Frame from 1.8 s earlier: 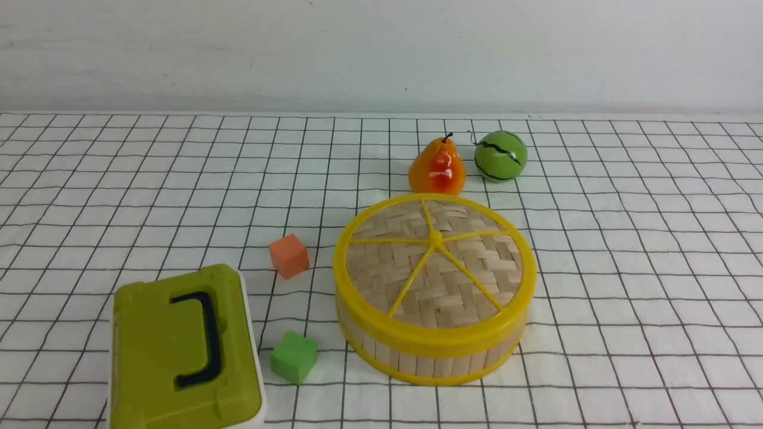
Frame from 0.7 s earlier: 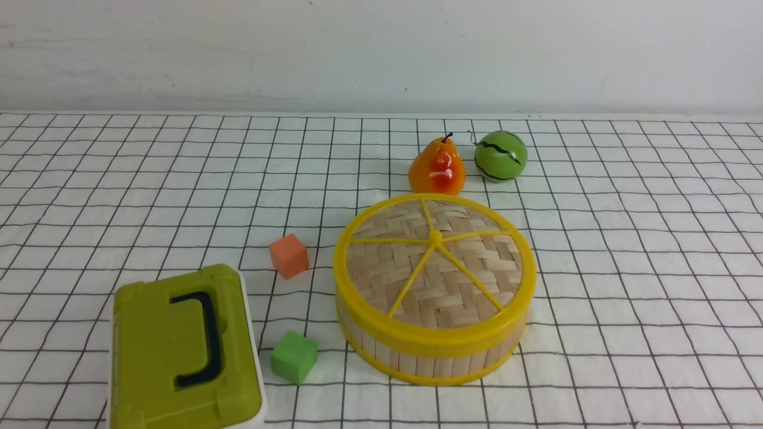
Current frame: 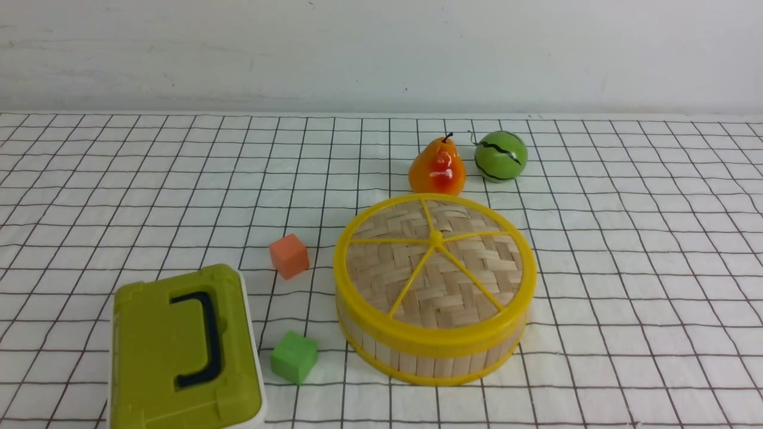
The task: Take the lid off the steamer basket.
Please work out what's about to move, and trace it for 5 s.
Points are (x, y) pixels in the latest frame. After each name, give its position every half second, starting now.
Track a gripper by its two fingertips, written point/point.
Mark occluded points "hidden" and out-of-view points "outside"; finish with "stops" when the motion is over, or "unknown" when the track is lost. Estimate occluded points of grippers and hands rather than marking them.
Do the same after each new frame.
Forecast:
yellow-rimmed woven steamer lid: (435, 267) (435, 267) (435, 267) (435, 267) (435, 267) (435, 267) (435, 267) (435, 267) (480, 209) (660, 229) (666, 288)
robot's right gripper: outside outside outside (735, 222)/(735, 222) (566, 233)/(568, 231) (442, 229)/(462, 210) (424, 242)/(447, 225) (428, 236)/(437, 231) (453, 203)/(462, 197) (693, 145)/(706, 141) (669, 245)/(681, 244)

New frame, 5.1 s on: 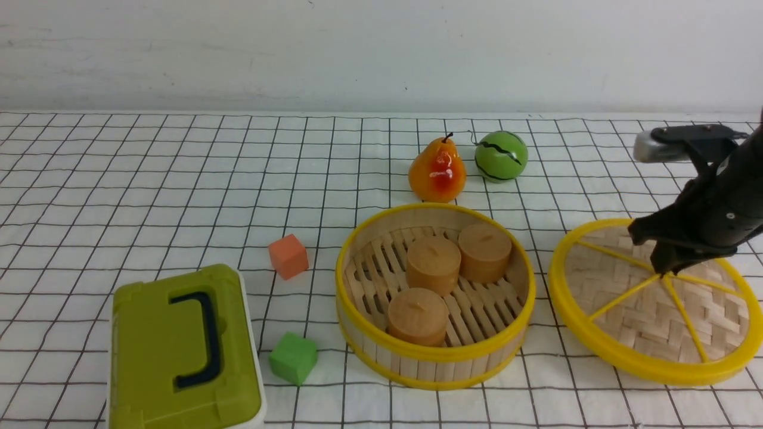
yellow-rimmed woven steamer lid: (657, 300) (648, 311) stops
robot's right gripper: (660, 256)/(671, 255) (644, 274)/(672, 271) (720, 138)/(729, 137) outside outside outside outside outside outside stops

